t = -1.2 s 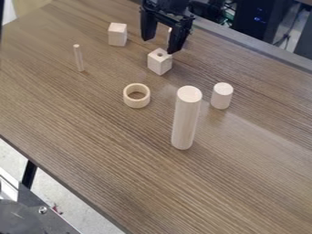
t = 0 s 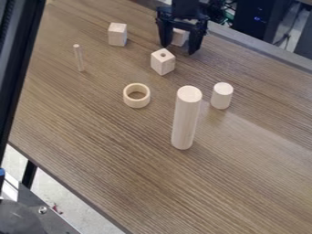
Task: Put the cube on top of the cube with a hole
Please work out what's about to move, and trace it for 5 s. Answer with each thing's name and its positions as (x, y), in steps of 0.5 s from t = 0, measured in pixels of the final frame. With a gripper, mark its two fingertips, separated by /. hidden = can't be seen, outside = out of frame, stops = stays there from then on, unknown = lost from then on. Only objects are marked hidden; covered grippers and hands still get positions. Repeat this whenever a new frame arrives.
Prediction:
plain wooden cube: (178, 35) (178, 35) (178, 35) (177, 35) (178, 34) (180, 31) (175, 33) (171, 32) (165, 29) (159, 33) (157, 39)
black robot gripper: (165, 47)/(192, 54) (164, 45)/(190, 52) (164, 43)/(188, 50) (165, 41)/(185, 47) (167, 41)/(184, 47) (169, 37)/(187, 43) (164, 38)/(182, 45) (160, 37)/(178, 44) (153, 35)/(172, 42) (147, 38)/(165, 47) (145, 43)/(162, 53)

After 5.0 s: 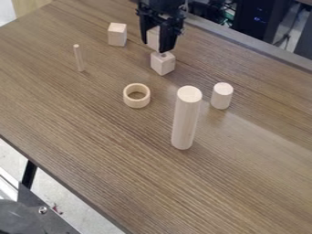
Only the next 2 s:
plain wooden cube: (157, 39) (160, 44) (162, 46) stops
black robot gripper: (145, 43)/(162, 53) (148, 49)/(164, 58) (149, 51)/(166, 61) (153, 45)/(173, 56) (160, 32)/(183, 43)

